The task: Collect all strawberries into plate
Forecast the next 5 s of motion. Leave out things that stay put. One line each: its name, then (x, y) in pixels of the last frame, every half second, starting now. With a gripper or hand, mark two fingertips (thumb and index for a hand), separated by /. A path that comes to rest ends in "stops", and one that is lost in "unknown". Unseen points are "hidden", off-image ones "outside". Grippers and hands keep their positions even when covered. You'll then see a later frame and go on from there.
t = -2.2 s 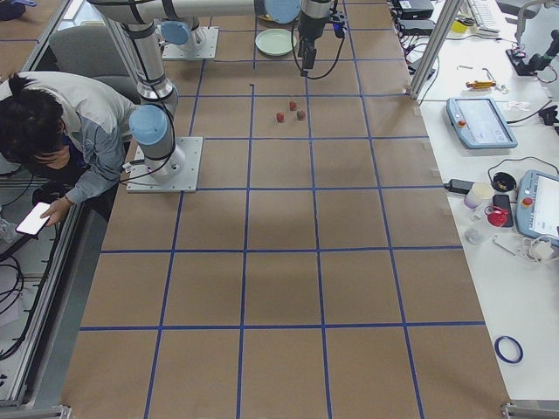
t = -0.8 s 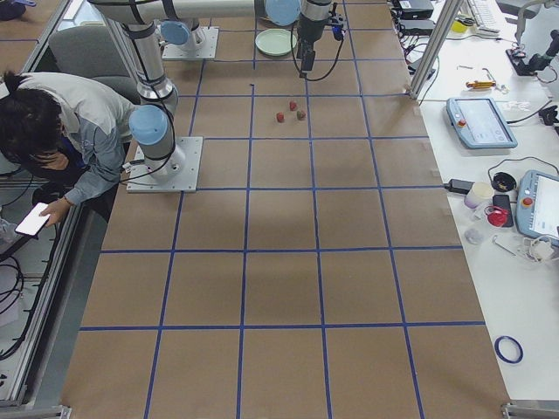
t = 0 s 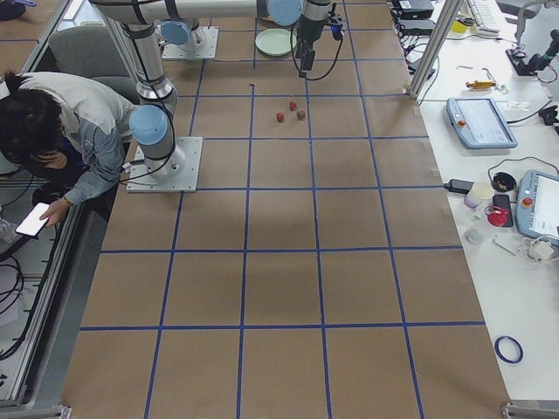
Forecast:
robot's right gripper: (298, 59)/(301, 77) (298, 59)/(301, 76) (298, 59)/(301, 76) (298, 59)/(301, 77) (298, 59)/(301, 77) (297, 60)/(300, 78) (298, 71)/(302, 87) (298, 86)/(302, 103) (298, 96)/(303, 112) (297, 102)/(302, 118) (297, 106)/(301, 122)

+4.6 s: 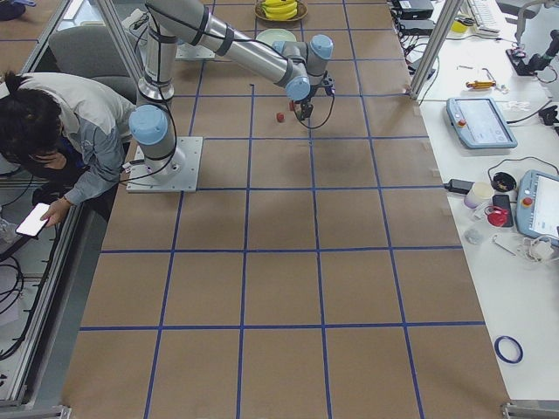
red-green strawberry: (300, 114) (300, 114) (300, 114) (301, 114) (302, 109) (302, 93) (303, 77) (300, 78) (297, 82) stops
robot's right gripper: (297, 104)/(301, 119) (297, 107)/(301, 122) (298, 108)/(302, 122) (298, 114)/(300, 121) (303, 112)/(304, 118) (312, 95)/(313, 101) (303, 75)/(304, 80) (296, 75)/(298, 81) (293, 78)/(294, 84) (289, 78)/(291, 87) (289, 70)/(293, 84)

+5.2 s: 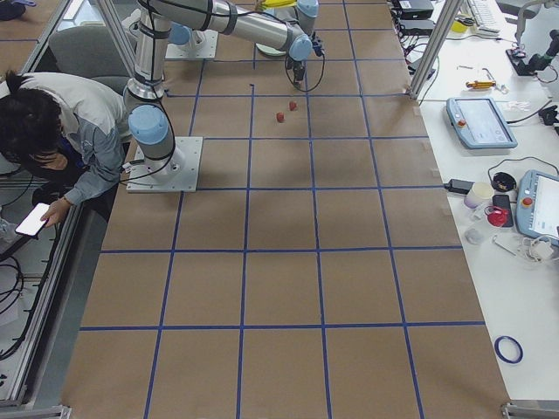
red strawberry: (293, 106) (293, 106) (292, 106) (292, 106) (292, 106) (293, 98) (287, 90) (283, 87) stops
robot's right gripper: (289, 70)/(295, 84) (287, 82)/(297, 94) (284, 92)/(296, 104) (284, 98)/(295, 109) (287, 105)/(291, 109) (291, 100)/(294, 104) (285, 89)/(288, 93) (277, 85)/(279, 89) (276, 86)/(278, 90) (277, 80)/(282, 89) (277, 75)/(284, 87)

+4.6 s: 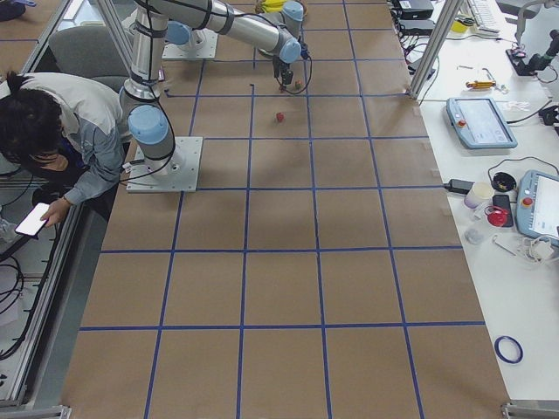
red strawberry: (280, 117) (280, 117) (280, 117) (280, 117) (280, 117) (282, 117) (283, 118) (285, 113) (288, 99) (290, 84) (292, 73)
hand on the right: (40, 219)/(45, 227) (40, 219)/(45, 227) (40, 219)/(45, 227) (40, 219)/(45, 227) (40, 219)/(45, 227) (40, 218)/(45, 227) (39, 217)/(45, 227) (41, 216)/(48, 226) (51, 212)/(58, 221) (61, 209)/(69, 217) (66, 208)/(75, 215)
hand on the left: (44, 161)/(40, 166) (42, 159)/(38, 163) (40, 157)/(36, 161) (41, 158)/(37, 162) (41, 159)/(37, 163) (41, 159)/(38, 164) (42, 159)/(38, 164) (43, 161)/(40, 166) (49, 165)/(44, 170) (54, 169)/(49, 175) (58, 174)/(53, 181)
robot's right gripper: (277, 78)/(282, 88) (279, 77)/(286, 90) (280, 94)/(284, 108) (277, 102)/(280, 116) (273, 108)/(277, 121) (275, 114)/(278, 123) (279, 117)/(281, 122) (284, 114)/(286, 119) (292, 105)/(294, 110) (296, 83)/(298, 88) (290, 71)/(291, 76)

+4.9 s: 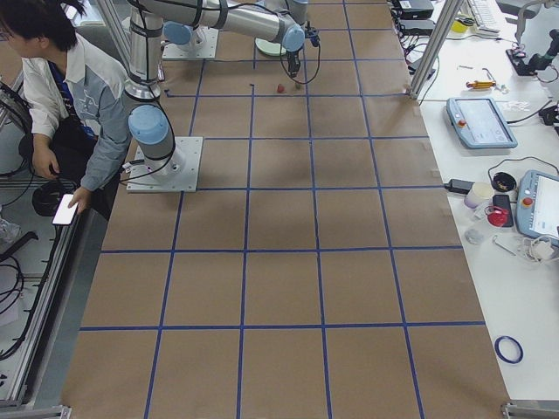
hand on the right: (68, 207)/(77, 214) (60, 211)/(69, 219) (53, 216)/(61, 225) (45, 221)/(54, 230) (44, 221)/(53, 230) (54, 217)/(63, 225) (67, 212)/(77, 219) (80, 205)/(91, 210) (77, 201)/(88, 207) (74, 197)/(85, 204) (72, 196)/(84, 203)
hand on the left: (58, 172)/(52, 179) (60, 179)/(56, 186) (63, 186)/(59, 193) (66, 192)/(63, 199) (67, 194)/(63, 201) (61, 154)/(61, 163) (54, 110)/(59, 122) outside outside outside outside
robot's left gripper: outside outside outside outside outside (286, 3)/(286, 16) (290, 28)/(291, 40) (293, 48)/(295, 59) (293, 59)/(296, 69) (292, 62)/(295, 71) (289, 62)/(292, 70)
robot's right gripper: (291, 72)/(293, 77) (286, 67)/(288, 72) (284, 71)/(286, 76) (284, 62)/(289, 75) (290, 62)/(295, 76) (293, 75)/(298, 90) (297, 80)/(302, 96) (299, 87)/(303, 104) (296, 91)/(299, 108) (295, 92)/(298, 109) (294, 96)/(298, 113)

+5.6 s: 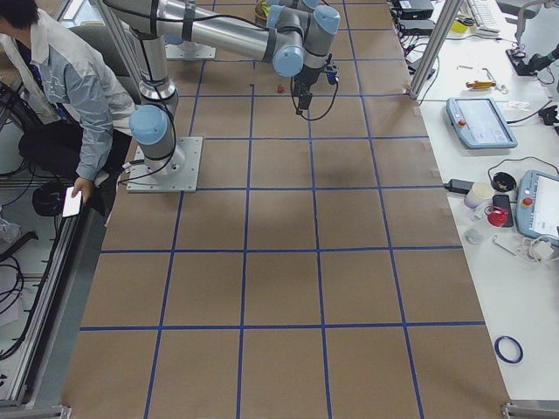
hand on the right: (72, 196)/(83, 203) (71, 197)/(82, 204) (70, 197)/(81, 204) (70, 197)/(80, 205) (70, 199)/(79, 206) (70, 200)/(79, 208) (61, 202)/(69, 211) (58, 203)/(66, 213) (60, 203)/(69, 212) (57, 203)/(64, 213) (53, 204)/(59, 214)
robot's left gripper: (288, 63)/(289, 68) (291, 41)/(292, 46) (286, 30)/(285, 35) (280, 31)/(279, 35) (281, 29)/(279, 38) (294, 24)/(292, 36) (298, 39)/(302, 50) (300, 51)/(307, 61) (300, 61)/(310, 71) (296, 70)/(307, 80) (292, 76)/(302, 87)
robot's right gripper: (294, 97)/(298, 114) (295, 97)/(298, 114) (296, 97)/(299, 113) (295, 97)/(298, 114) (295, 97)/(298, 114) (295, 97)/(298, 113) (294, 96)/(297, 113) (297, 83)/(300, 100) (295, 68)/(298, 85) stops

